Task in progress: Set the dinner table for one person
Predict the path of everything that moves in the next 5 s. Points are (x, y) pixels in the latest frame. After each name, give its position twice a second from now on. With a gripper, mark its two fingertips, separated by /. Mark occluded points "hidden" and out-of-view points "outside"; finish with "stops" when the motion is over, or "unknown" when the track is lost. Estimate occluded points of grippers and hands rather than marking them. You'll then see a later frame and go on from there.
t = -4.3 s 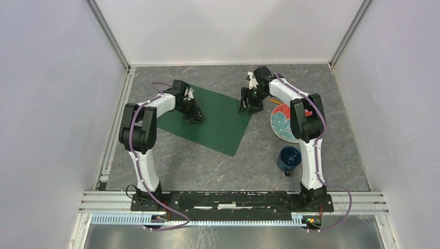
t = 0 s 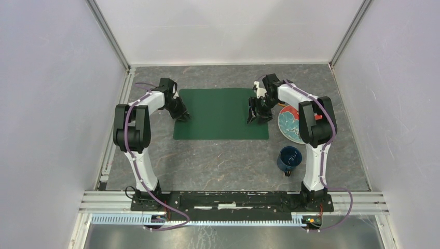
robot's left gripper: (188, 121)/(191, 118) (189, 121)/(192, 118) (199, 113)/(202, 111) (204, 110)/(207, 109) (204, 110)/(207, 108) (203, 107)/(206, 105) (196, 107)/(199, 105) (196, 108)/(199, 106) (194, 112)/(197, 109) (193, 109)/(197, 106) (193, 109)/(197, 106)
robot's right gripper: (249, 123)/(258, 124) (254, 121)/(264, 122) (263, 117)/(273, 119) (263, 117)/(273, 119) (263, 119)/(273, 120) (260, 120)/(270, 122) (255, 121)/(265, 122) stops

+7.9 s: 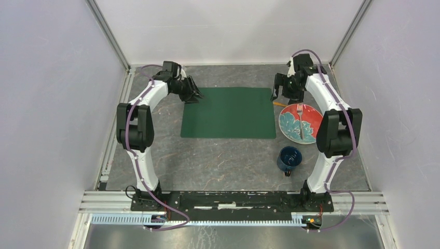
silver fork: (300, 122) (300, 122) (300, 122) (300, 122) (300, 122) (300, 121) (300, 120) (300, 116) (300, 106) (300, 97) (299, 92)
robot's left gripper: (200, 101)/(204, 98) (217, 98)/(221, 95) (232, 105)/(236, 103) stops
robot's right gripper: (272, 100)/(288, 103) (281, 105)/(298, 109) (292, 124)/(310, 131) (294, 126)/(308, 132) (295, 119)/(306, 123) (297, 122)/(307, 124) (300, 122)/(300, 122) (301, 117)/(301, 117) (300, 106)/(300, 106) (300, 96)/(300, 96) (298, 88)/(298, 88)

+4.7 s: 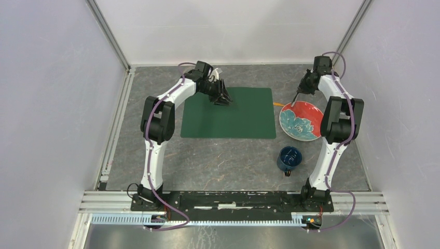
robot's left gripper: (230, 105)/(233, 103) (229, 109)/(232, 107) (228, 110)/(231, 108) (228, 108)/(232, 106) (247, 90)/(249, 89) (262, 102)/(264, 100) (270, 109)/(272, 108) (271, 116)/(273, 115) (276, 120)/(278, 118) (277, 123)/(279, 122) (279, 119)/(281, 118)
robot's right gripper: (299, 91)/(299, 91) (299, 86)/(299, 86) (294, 87)/(301, 95) (300, 84)/(312, 95) (322, 93)/(336, 105) (316, 112)/(331, 124) (312, 124)/(327, 137) (312, 124)/(324, 138) (314, 118)/(326, 132) (311, 120)/(322, 134) (309, 118)/(319, 131)

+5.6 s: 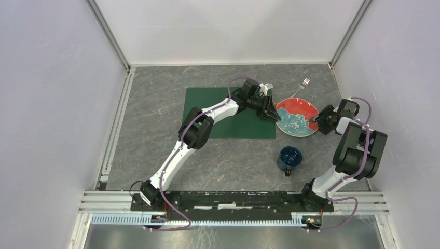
robot's left gripper: (278, 121)/(280, 120) (277, 121)/(280, 120) (271, 120)/(275, 119) (266, 119)/(270, 118) (267, 117)/(271, 116) (273, 117)/(276, 116) (275, 117)/(278, 116) stops

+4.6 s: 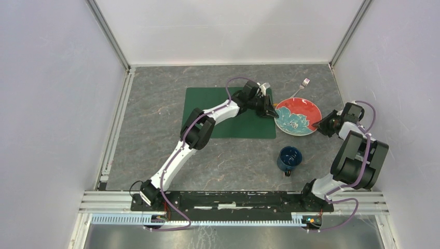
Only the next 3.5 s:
green placemat: (229, 113) (225, 111) (221, 110) stops
red and teal plate: (298, 116) (293, 109) (287, 103) (285, 102) (284, 100) (280, 98) (273, 95) (266, 93)
robot's left gripper: (278, 118)/(278, 117) (276, 115)/(277, 115) (268, 109)/(269, 108) (266, 109)/(267, 108) (266, 104)/(267, 103) (264, 102)/(265, 101) (258, 100)/(259, 100) (248, 98)/(249, 98)
robot's right gripper: (314, 126)/(315, 127) (311, 120)/(312, 121) (303, 107)/(303, 108) (301, 108)/(301, 109) (299, 107)/(300, 108) (297, 104)/(297, 105) (290, 102)/(291, 102) (279, 100)/(279, 100)

